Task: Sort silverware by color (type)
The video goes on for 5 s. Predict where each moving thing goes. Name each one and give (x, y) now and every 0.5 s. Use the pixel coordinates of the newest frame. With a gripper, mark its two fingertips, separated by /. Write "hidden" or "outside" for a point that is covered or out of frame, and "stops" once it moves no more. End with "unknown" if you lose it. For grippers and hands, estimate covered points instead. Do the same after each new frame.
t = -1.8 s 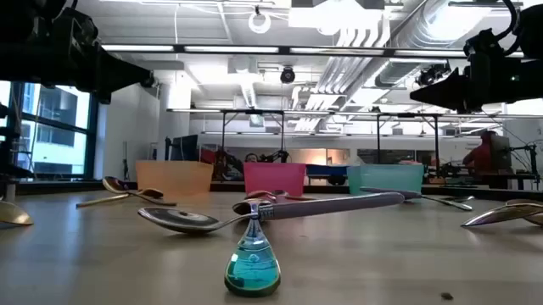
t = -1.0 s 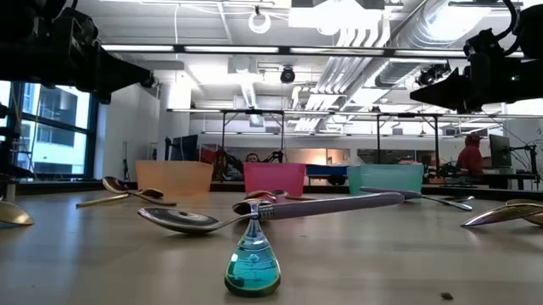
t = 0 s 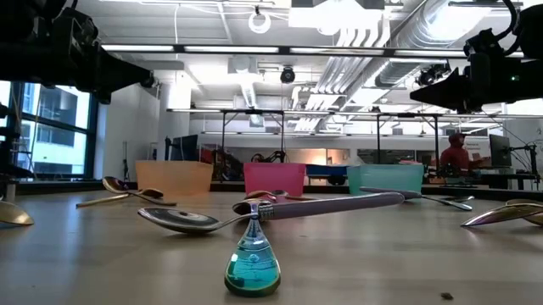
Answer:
silver spoon with purple handle: (415, 195) (415, 195) (415, 195) (415, 195) (415, 195) (414, 193) (407, 181) (400, 169) (378, 130) (380, 157) hidden
robot's right gripper: (411, 97)/(411, 97) (410, 91)/(410, 91) (413, 59)/(413, 59) (386, 109)/(386, 109) (375, 143)/(379, 147) (380, 177)/(382, 178) (388, 207)/(388, 205) (367, 180)/(367, 180) (355, 133)/(357, 133) (358, 168)/(359, 168) (360, 183)/(364, 184)

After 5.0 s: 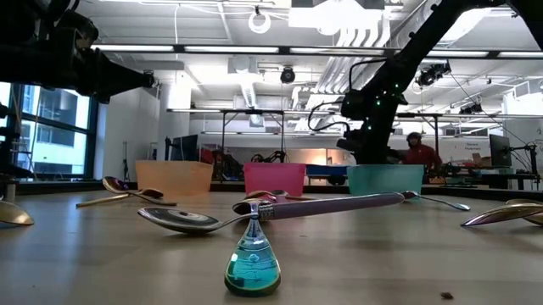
robot's left gripper: (150, 80)/(150, 80) (149, 81)/(149, 80) (149, 99)/(149, 99) (150, 102)/(150, 102) (159, 110)/(159, 110) (135, 113)/(135, 113) (32, 112)/(22, 108) outside outside outside outside
robot's right gripper: (360, 183)/(364, 184) (346, 149)/(349, 150) (329, 124)/(329, 125) (326, 106)/(326, 106) (322, 99)/(323, 102) (322, 101)/(324, 104) (323, 102)/(325, 105) stops

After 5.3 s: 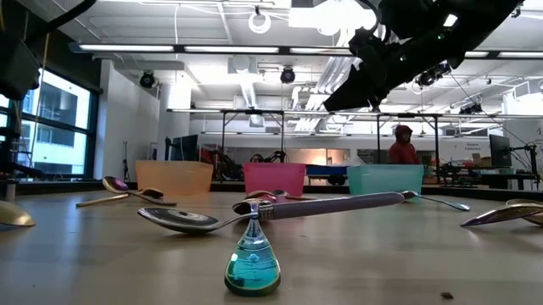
gold spoon: (13, 215) (11, 155) (127, 79) (241, 51) (247, 66) (245, 70) (253, 91) (266, 132) (270, 156) (276, 161) hidden
robot's left gripper: outside outside (140, 80)/(140, 79) (241, 56)/(241, 56) (248, 66)/(248, 66) (246, 69)/(245, 69) (241, 80)/(239, 75) (233, 93)/(232, 89) stops
robot's right gripper: (324, 105)/(326, 108) (324, 104)/(325, 106) (320, 97)/(322, 99) (295, 82)/(296, 87) (246, 75)/(251, 86) (238, 82)/(238, 83) (251, 105)/(251, 105) (270, 156)/(270, 156) (280, 174)/(281, 174) stops

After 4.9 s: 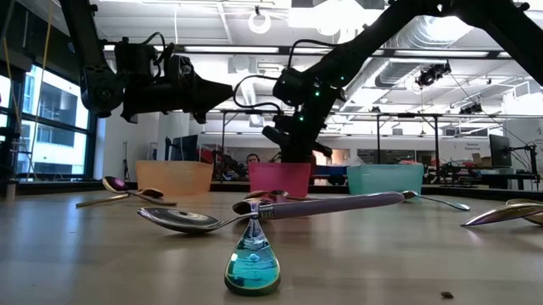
gold spoon: (508, 213) (508, 213) (508, 213) (508, 213) (508, 213) (508, 213) (508, 213) (508, 213) (507, 212) (511, 155) (368, 70)
robot's left gripper: (233, 92)/(231, 89) (233, 100)/(232, 97) (238, 100)/(237, 99) (244, 92)/(244, 92) (248, 94)/(248, 94) stops
robot's right gripper: (281, 175)/(284, 175) (283, 139)/(283, 139) (313, 125)/(313, 125) (385, 116)/(385, 116) (524, 125)/(516, 137) outside outside outside outside (535, 180)/(534, 180) (318, 62)/(318, 62)

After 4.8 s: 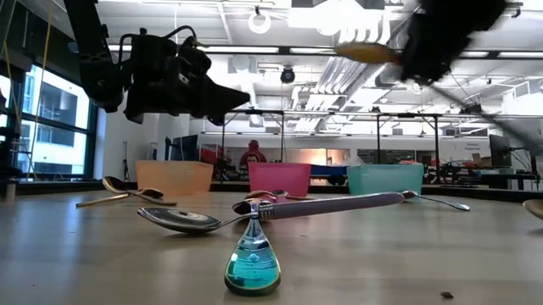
gold spoon: (426, 85) (282, 48) (280, 44) (278, 40) (271, 46) (228, 80) (196, 134) hidden hidden hidden hidden
robot's left gripper: (248, 97)/(248, 97) (252, 98)/(248, 93) (274, 63)/(270, 50) (289, 44)/(287, 33) (285, 52)/(285, 52) (231, 93)/(232, 93) (193, 139)/(193, 139) (183, 164)/(184, 164) (184, 163)/(187, 162) (207, 125)/(207, 125) (209, 101)/(209, 101)
robot's right gripper: (397, 76)/(397, 76) (279, 41)/(279, 41) (275, 27)/(275, 27) (275, 20)/(275, 20) (275, 32)/(276, 34) (301, 58)/(302, 59) (303, 74)/(303, 74) (304, 80)/(304, 80) (305, 82)/(305, 82) (308, 88)/(308, 88) (290, 90)/(290, 90)

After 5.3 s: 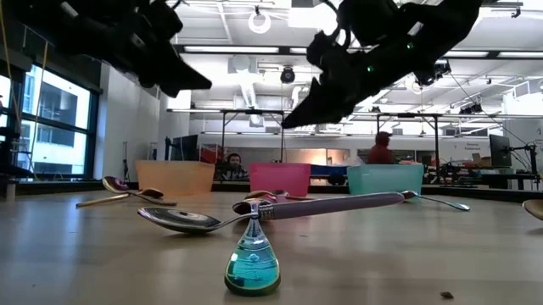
copper-gold spoon: (279, 197) (279, 197) (279, 197) (279, 197) (277, 197) (277, 197) (277, 197) (277, 197) (277, 197) (277, 192) (274, 166)
robot's left gripper: (210, 84)/(210, 84) (212, 81)/(211, 81) (208, 97)/(208, 97) (236, 87)/(236, 87) (218, 99)/(218, 99) (207, 110)/(207, 110) (211, 115)/(211, 115) (211, 117)/(211, 117) stops
robot's right gripper: (284, 125)/(284, 126) (288, 132)/(290, 134) (294, 140)/(296, 144) (302, 184)/(306, 184) (308, 202)/(312, 202) (313, 194)/(318, 194) (310, 194)/(314, 194) (319, 211)/(322, 209) (321, 212)/(323, 211) (321, 210)/(322, 210) (307, 172)/(307, 172)

